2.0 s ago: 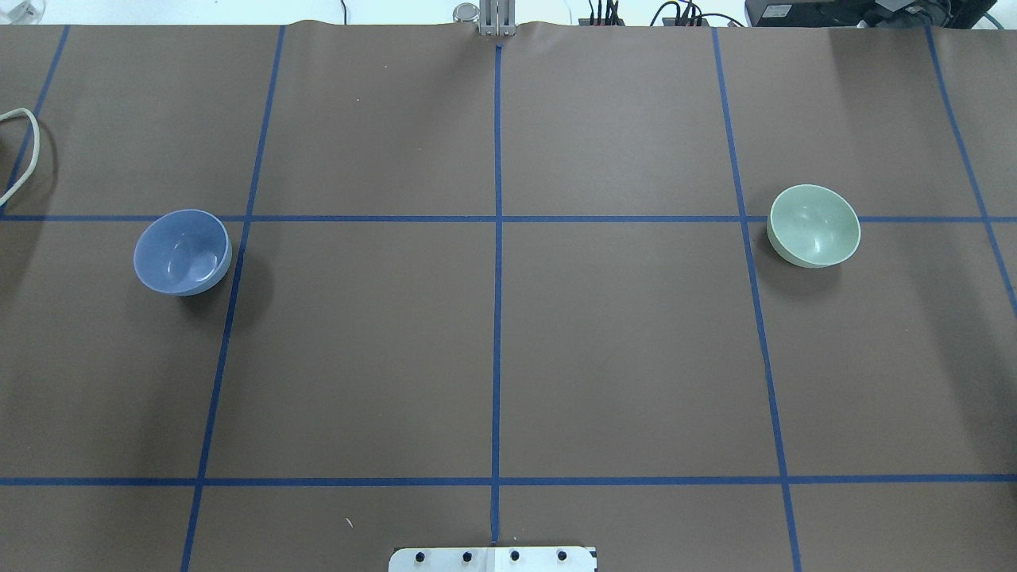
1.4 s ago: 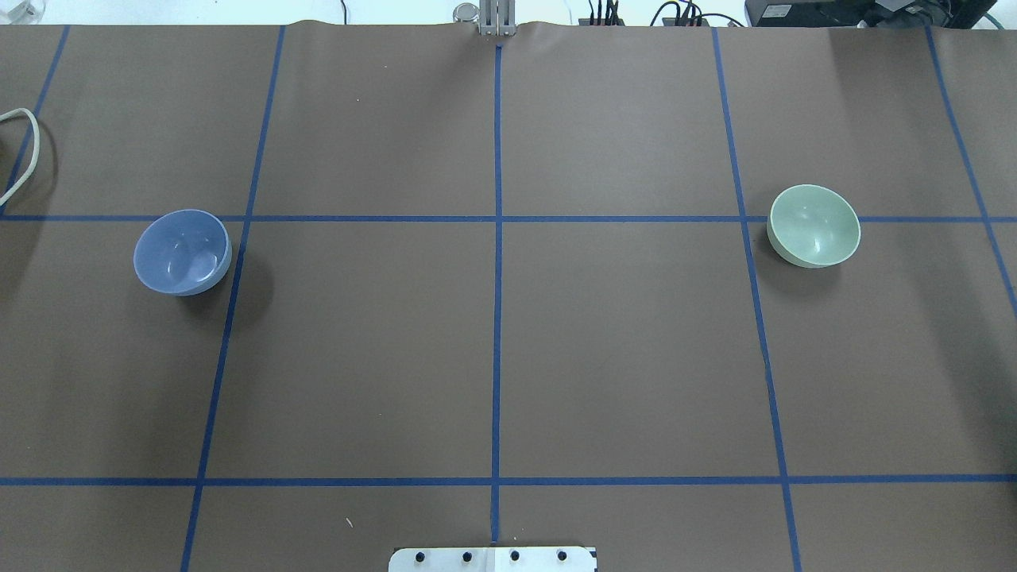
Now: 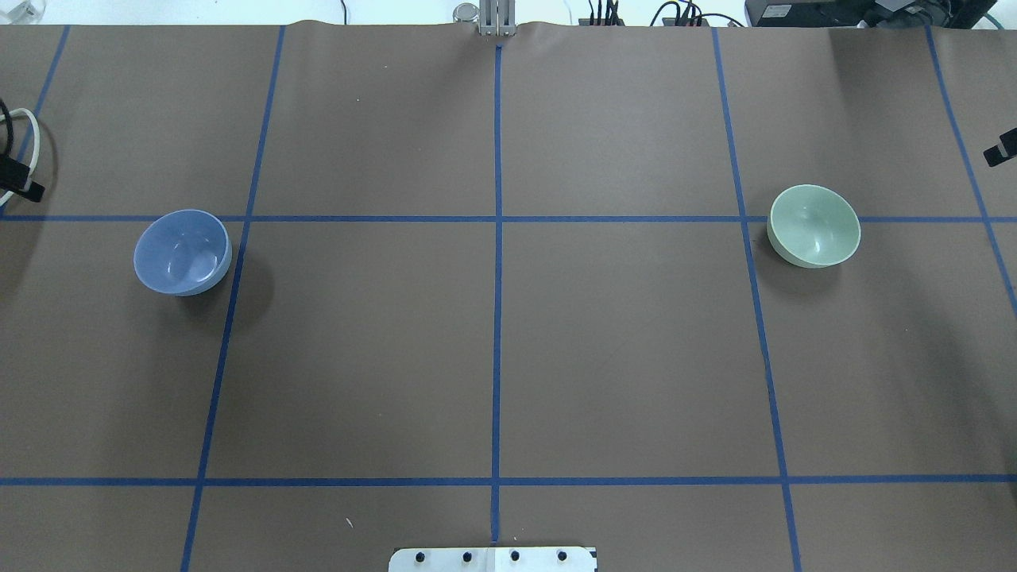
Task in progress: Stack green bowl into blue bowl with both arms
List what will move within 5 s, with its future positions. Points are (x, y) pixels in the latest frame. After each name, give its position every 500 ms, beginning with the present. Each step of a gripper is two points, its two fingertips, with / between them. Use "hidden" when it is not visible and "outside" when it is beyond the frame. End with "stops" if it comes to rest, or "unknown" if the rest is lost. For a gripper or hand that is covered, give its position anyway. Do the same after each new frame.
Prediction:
blue bowl: (183, 253) (183, 253) (183, 253) (207, 250) (279, 214) (400, 244) (473, 291) (492, 308) stops
robot's left gripper: outside/(43, 198) (94, 242)/(149, 252) (133, 251)/(166, 257) (167, 247)/(169, 248) (223, 212)/(225, 212) (360, 250)/(363, 250) (438, 299)/(440, 299) (447, 313)/(450, 313) (442, 313)/(458, 313) (407, 275)/(452, 273) (229, 202)/(292, 208)
robot's right gripper: (987, 159)/outside (984, 162)/outside (984, 161)/outside (984, 161)/outside (984, 161)/outside (984, 162)/outside (984, 162)/outside (983, 162)/outside (983, 162)/outside (983, 162)/outside (962, 171)/outside

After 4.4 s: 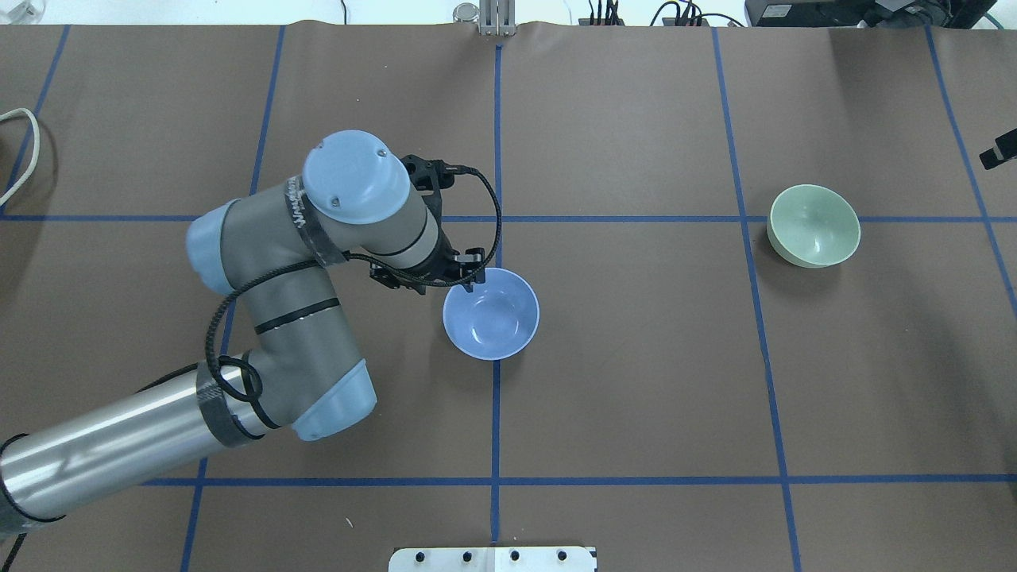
green bowl: (814, 226) (814, 226) (814, 226) (814, 226) (814, 226) (814, 224) (816, 222) (812, 198) (697, 171) (510, 229) (471, 283)
robot's left gripper: (425, 287)/(463, 286) (275, 221)/(338, 225) (14, 155)/(78, 169) outside outside outside outside outside outside stops
robot's right gripper: (983, 162)/outside (970, 168)/outside (915, 182)/(967, 163) (863, 202)/(913, 181) (832, 205)/(876, 187) (819, 220)/(851, 205) (837, 214)/(841, 212) (841, 193)/(843, 192) (734, 177)/(736, 177) (557, 238)/(560, 239) (510, 297)/(513, 298)

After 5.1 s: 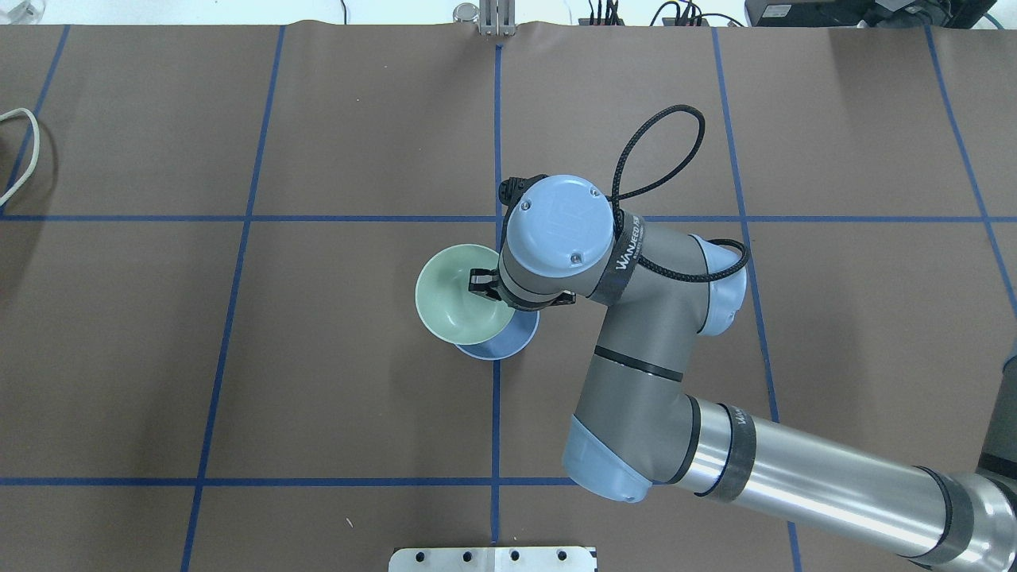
green bowl: (466, 294) (480, 304) stops
robot's right gripper: (513, 302)/(516, 302) (529, 313)/(532, 313) (532, 314)/(535, 315) (530, 314)/(533, 314) (530, 315)/(534, 315) (520, 267)/(573, 273) (665, 152)/(728, 156) (909, 118)/(970, 112) outside outside outside

